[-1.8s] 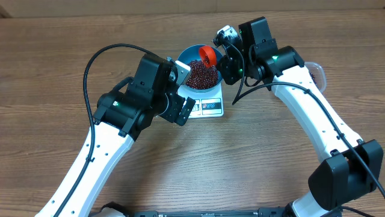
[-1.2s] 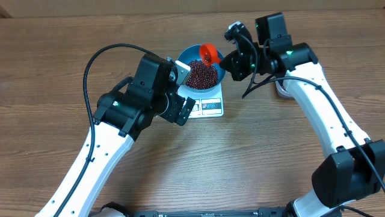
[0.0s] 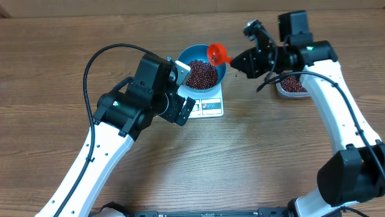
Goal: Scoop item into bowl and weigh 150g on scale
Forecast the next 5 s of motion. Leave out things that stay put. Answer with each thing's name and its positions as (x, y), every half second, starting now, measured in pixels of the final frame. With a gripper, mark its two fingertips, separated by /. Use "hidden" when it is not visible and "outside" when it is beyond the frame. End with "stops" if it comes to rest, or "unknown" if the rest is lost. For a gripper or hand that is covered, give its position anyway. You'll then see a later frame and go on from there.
red scoop with blue handle: (223, 57) (283, 55) (316, 64) hidden hidden hidden (209, 65) (210, 66) (210, 67) (208, 68) (206, 66)
robot's right gripper: (235, 63)/(235, 63) (291, 64)/(291, 64) (319, 76)/(319, 77) (315, 77)/(315, 77) (305, 72)/(305, 72) (240, 58)/(240, 58) (217, 75)/(217, 75) (217, 69)/(217, 69) (216, 74)/(216, 74) (213, 75)/(213, 75) (216, 70)/(216, 70)

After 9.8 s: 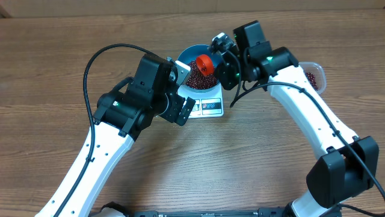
red scoop with blue handle: (210, 68) (251, 63) (292, 59) hidden hidden (300, 59) (297, 71) (295, 82) (295, 86) (295, 87) hidden
robot's right gripper: (217, 73)/(217, 73) (234, 63)/(234, 63) (298, 58)/(298, 58) (326, 75)/(326, 75) (312, 71)/(312, 71) (309, 74)/(309, 74) (301, 74)/(301, 74) (294, 86)/(294, 86) (299, 95)/(314, 111) (293, 83)/(315, 97) (219, 101)/(244, 86)

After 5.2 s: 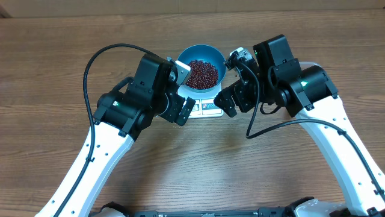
robot's right gripper: (217, 102)/(242, 85) (218, 103)/(242, 85) (220, 101)/(245, 83) (236, 100)/(265, 81) (257, 123)/(288, 109) (254, 132)/(284, 119) (258, 129)/(289, 118) stops

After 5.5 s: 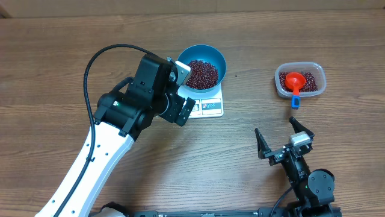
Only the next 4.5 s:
robot's left gripper: (161, 89)/(190, 105) (153, 91)/(185, 108) (106, 118)/(146, 134) (110, 132)/(144, 137) (123, 128)/(151, 133) stops

